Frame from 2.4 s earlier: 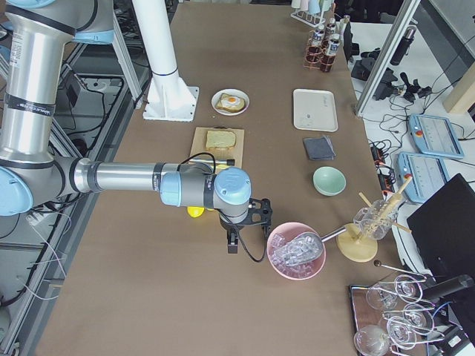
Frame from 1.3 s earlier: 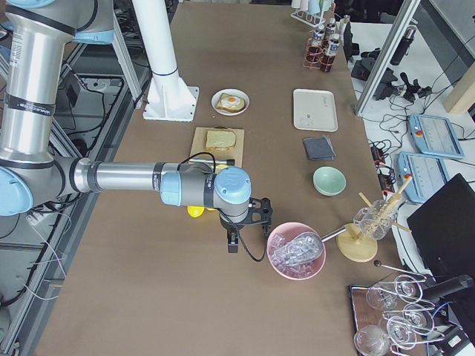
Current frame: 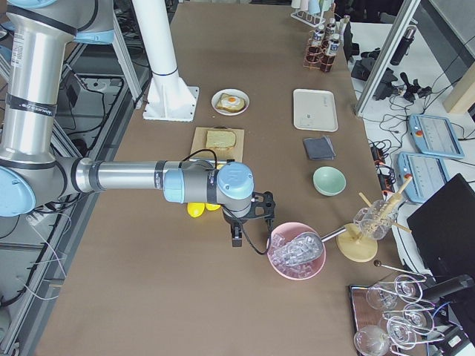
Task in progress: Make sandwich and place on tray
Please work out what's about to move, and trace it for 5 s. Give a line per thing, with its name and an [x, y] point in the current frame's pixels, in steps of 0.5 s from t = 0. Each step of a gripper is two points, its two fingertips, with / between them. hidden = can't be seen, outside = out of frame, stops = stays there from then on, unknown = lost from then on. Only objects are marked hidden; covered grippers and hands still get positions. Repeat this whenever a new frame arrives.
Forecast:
robot's left gripper: outside/[261, 1] outside outside [286, 7]/[283, 12] [278, 31]/[277, 35] [268, 52]/[268, 56] [264, 58]/[263, 62] stops
robot's right gripper: [237, 214]/[238, 240] [248, 203]/[255, 228] [257, 191]/[267, 214] [262, 163]/[267, 185] [265, 129]/[265, 148] [252, 116]/[250, 133] [229, 125]/[226, 142] [214, 133]/[212, 149] [208, 141]/[207, 149] stops

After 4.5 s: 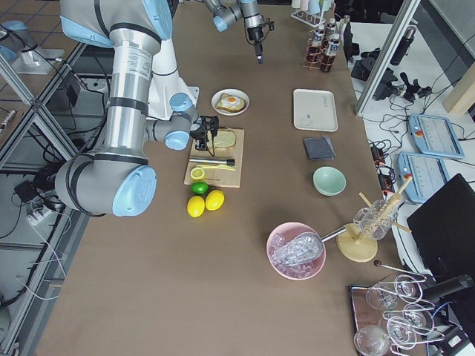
plain bread slice: [220, 139] [221, 139] [222, 138] [223, 138] [230, 125] [234, 110] [235, 93] stops
robot's right gripper: [207, 142]/[206, 150] [207, 144]/[206, 152] [208, 143]/[208, 150] [210, 144]/[210, 146] [216, 131]/[216, 133] [223, 111]/[223, 112] [221, 94]/[221, 96] [218, 95]/[218, 97] [218, 94]/[218, 95] [220, 96]/[220, 97] [221, 96]/[219, 102]

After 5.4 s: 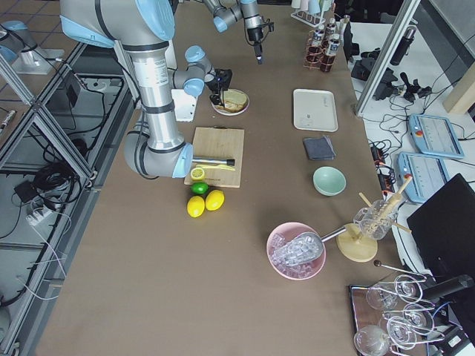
plain bread slice: [233, 97] [233, 97] hidden hidden hidden [233, 97] [233, 97] [233, 97] [243, 93] [255, 89] [270, 88]
round white plate: [230, 102] [230, 102] hidden hidden hidden [230, 102] [230, 102] [230, 102] [240, 98] [252, 93] [267, 92]
bread slice with fried egg: [230, 102] [230, 102] hidden hidden hidden hidden hidden hidden hidden hidden [267, 93]
robot's left gripper: [262, 61]/[260, 64] [257, 64]/[256, 68] [250, 70]/[249, 75] [242, 77]/[241, 81] [237, 81]/[236, 87] [233, 88]/[232, 90] [233, 90]/[232, 93] [234, 93]/[233, 94] [235, 92]/[235, 92] [246, 85]/[246, 86] [271, 80]/[271, 80]
robot's right gripper: [226, 93]/[223, 105] [250, 103]/[248, 117] [275, 115]/[277, 131] [272, 139]/[277, 157] [270, 148]/[276, 166] [270, 148]/[275, 167] [270, 149]/[275, 168] [271, 150]/[275, 169] [269, 153]/[274, 172] [264, 168]/[266, 188] [261, 192]/[264, 214]

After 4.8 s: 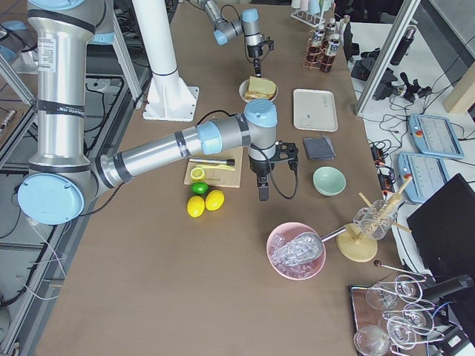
plain bread slice: [261, 86] [280, 90] [300, 94] [318, 98] [319, 101] [319, 104] stops
round white plate: [258, 90] [277, 94] [296, 98] [315, 102] [315, 105] [315, 108] stops
bread slice with fried egg: [259, 91] [278, 95] [297, 99] [316, 103] [316, 106] [316, 109] stops
robot's left gripper: [259, 81]/[259, 81] [286, 79]/[286, 79] [307, 82]/[307, 83] [313, 88]/[313, 89] [314, 91]/[314, 91] [316, 87]/[316, 90] [316, 73]/[317, 81] [292, 58]/[292, 64] [274, 38]/[271, 44] [272, 11]/[266, 17] outside
robot's right gripper: [262, 178]/[264, 199] [255, 208]/[259, 232] [241, 225]/[244, 250] [237, 231]/[239, 258] [235, 233]/[237, 260] [233, 235]/[235, 262] [231, 237]/[232, 264] stops

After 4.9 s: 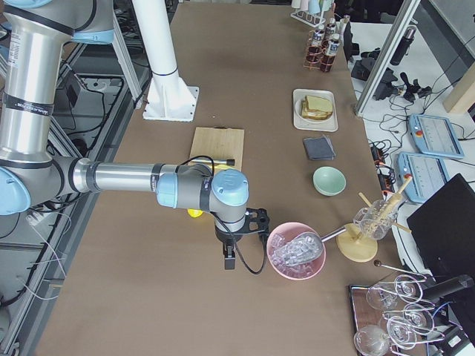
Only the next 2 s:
robot's left gripper: outside/[266, 1] outside outside stops
robot's right gripper: [229, 238]/[229, 265] [229, 238]/[230, 265] [229, 237]/[230, 264] [231, 230]/[231, 257] [233, 227]/[231, 254]

